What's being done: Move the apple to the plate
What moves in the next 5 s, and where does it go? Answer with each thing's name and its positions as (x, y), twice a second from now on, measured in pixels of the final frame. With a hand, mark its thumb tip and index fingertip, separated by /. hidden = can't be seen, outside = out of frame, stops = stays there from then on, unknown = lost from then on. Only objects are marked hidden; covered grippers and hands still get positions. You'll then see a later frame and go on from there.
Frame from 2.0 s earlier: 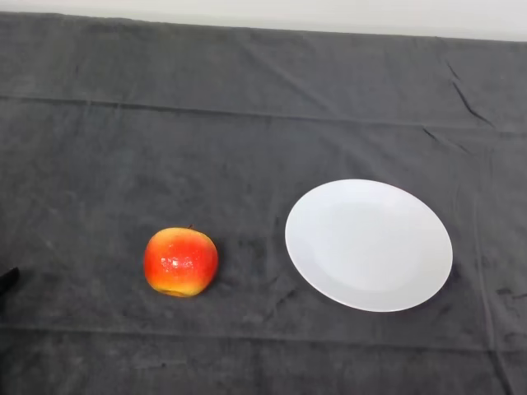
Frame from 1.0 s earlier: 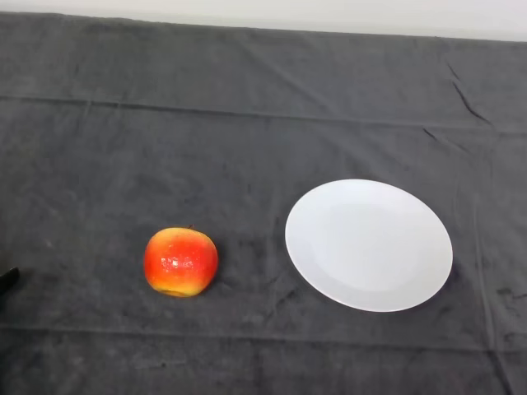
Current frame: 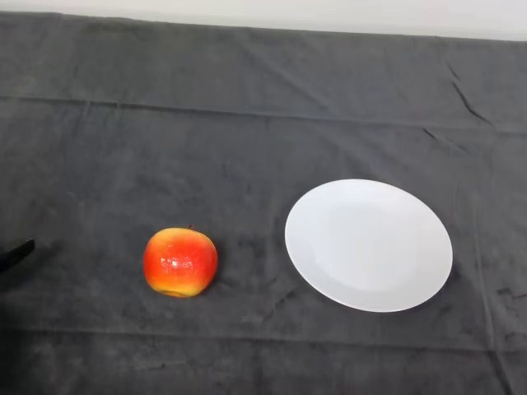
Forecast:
red and yellow apple: (180, 262) (180, 262) (180, 262) (180, 262) (180, 262) (176, 257) (184, 249) (184, 239) (205, 210) (274, 178) (340, 193)
black robot hand: (33, 244)/(0, 148) (72, 193)/(0, 78) (128, 216)/(0, 78) (169, 232)/(27, 82) (214, 258)/(112, 92) (219, 296)/(156, 121) (207, 292)/(171, 141) (203, 280)/(212, 198) (218, 251)/(231, 170) (285, 221)/(305, 137) (345, 238)/(380, 154)

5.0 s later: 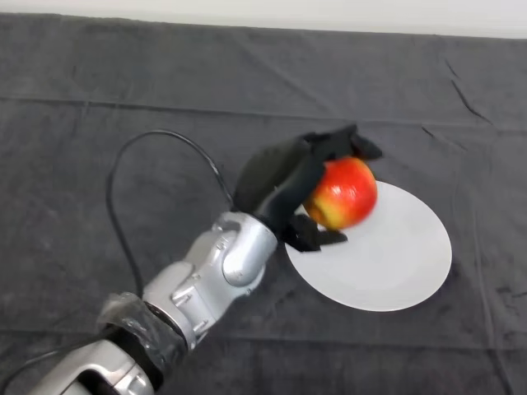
red and yellow apple: (340, 193) (360, 233) (364, 246) (348, 241) (349, 236) (334, 246) (347, 239) (328, 237) (334, 245) (333, 236) (333, 239)
black robot hand: (345, 238)/(380, 154) (360, 276)/(406, 202) (361, 290)/(411, 201) (352, 295)/(406, 149) (329, 245)/(348, 77) (273, 174)/(226, 0) (198, 160)/(84, 0) (141, 180)/(0, 39) (72, 191)/(0, 76) (44, 225)/(0, 128) (58, 249)/(0, 156)

